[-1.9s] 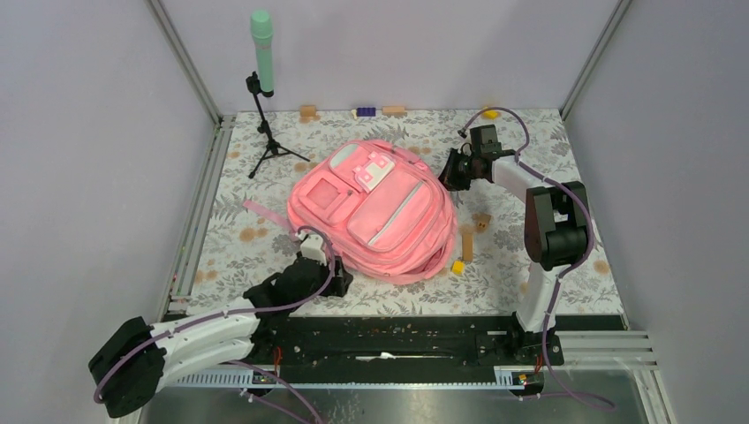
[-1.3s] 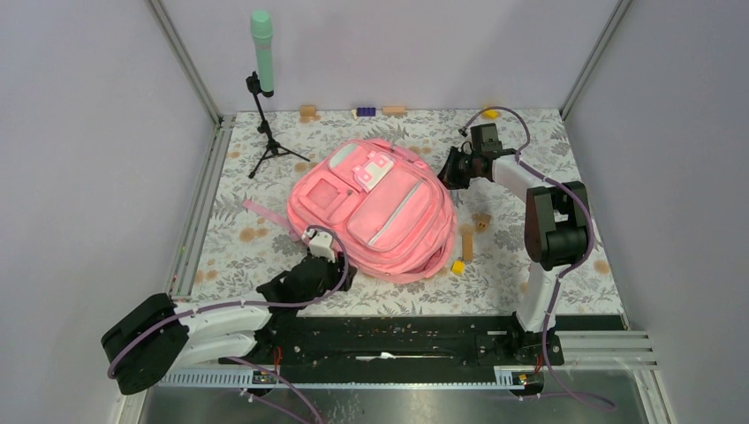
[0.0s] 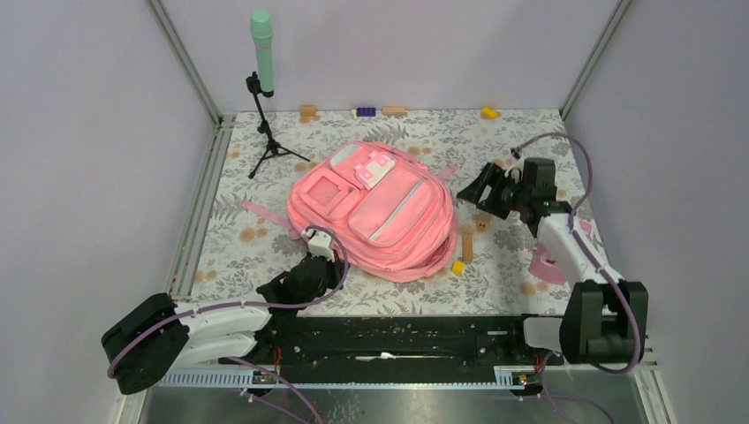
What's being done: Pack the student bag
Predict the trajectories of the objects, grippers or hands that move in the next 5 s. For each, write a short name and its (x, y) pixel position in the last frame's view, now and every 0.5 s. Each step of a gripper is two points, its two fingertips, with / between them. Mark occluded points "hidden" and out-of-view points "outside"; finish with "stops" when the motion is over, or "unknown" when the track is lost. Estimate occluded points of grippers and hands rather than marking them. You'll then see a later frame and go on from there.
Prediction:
robot's left gripper: (345, 263)/(347, 263) (345, 264)/(347, 264) (345, 265)/(347, 265) (356, 276)/(357, 276) (376, 280)/(378, 280) (398, 283)/(400, 283) (422, 279)/(423, 279) (407, 270)/(432, 281) (361, 265)/(387, 261) (350, 264)/(373, 254) (363, 249)/(364, 248)
robot's right gripper: (457, 195)/(475, 204) (443, 237)/(459, 247) (424, 244)/(424, 245) (412, 246)/(412, 246) (408, 244)/(408, 244) (410, 241)/(410, 241) (419, 236)/(426, 237) (430, 257)/(452, 252) (421, 281)/(439, 274) (408, 285)/(424, 279) (412, 273)/(412, 273)

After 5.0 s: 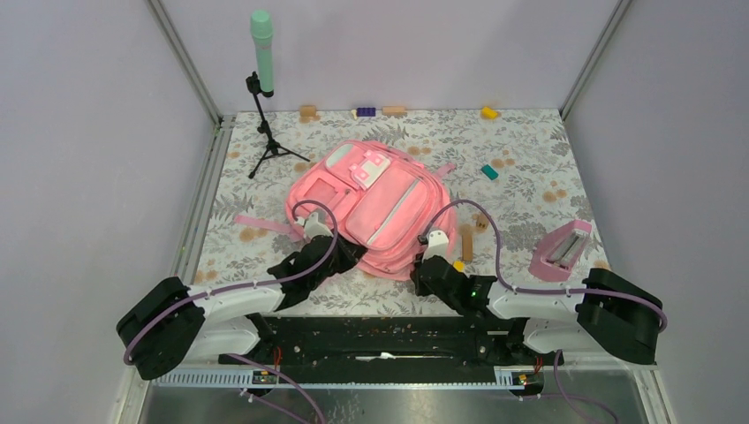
pink backpack: (372, 210) (365, 206) (364, 206) (364, 206) (363, 206) (362, 206) (359, 206) (350, 205) stops
robot's left gripper: (363, 248)/(364, 248) (349, 243)/(350, 243) (344, 244)/(345, 243) (344, 244)/(345, 244) (343, 245)/(344, 244) (341, 244)/(342, 244) (335, 241)/(336, 241) (321, 239)/(322, 239) (305, 234)/(331, 232) (371, 237)/(394, 260) (388, 240)/(405, 260)
robot's right gripper: (412, 273)/(412, 273) (420, 259)/(420, 259) (398, 276)/(409, 271) (383, 285)/(397, 278) (381, 274)/(390, 270) (385, 268)/(385, 268) (397, 263)/(397, 263) (412, 248)/(412, 248) stops

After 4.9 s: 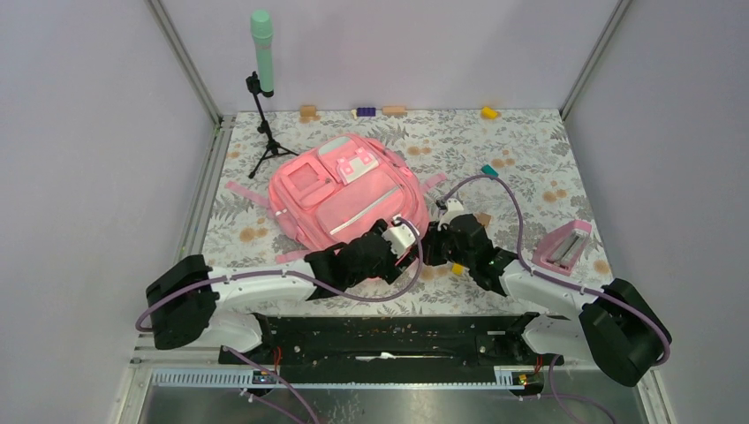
pink backpack: (348, 205) (348, 204) (347, 205) (345, 210) (342, 217) (338, 221) (335, 221) (337, 217) (338, 201) stops
robot's left gripper: (388, 241)/(405, 260) (394, 243)/(395, 245) (388, 248)/(389, 249) (367, 257)/(368, 258) (349, 264)/(350, 265) (331, 270)/(332, 271) (328, 269)/(329, 270) (345, 263)/(346, 263) (354, 212)/(386, 220) (273, 191)/(311, 192) (219, 216)/(260, 207)
robot's right gripper: (412, 249)/(412, 249) (413, 248)/(413, 248) (414, 242)/(414, 242) (411, 237)/(411, 237) (419, 230)/(419, 230) (414, 222)/(414, 222) (411, 212)/(411, 212) (416, 196)/(436, 195) (454, 201)/(481, 202) (491, 197)/(526, 196) (514, 212)/(553, 212)

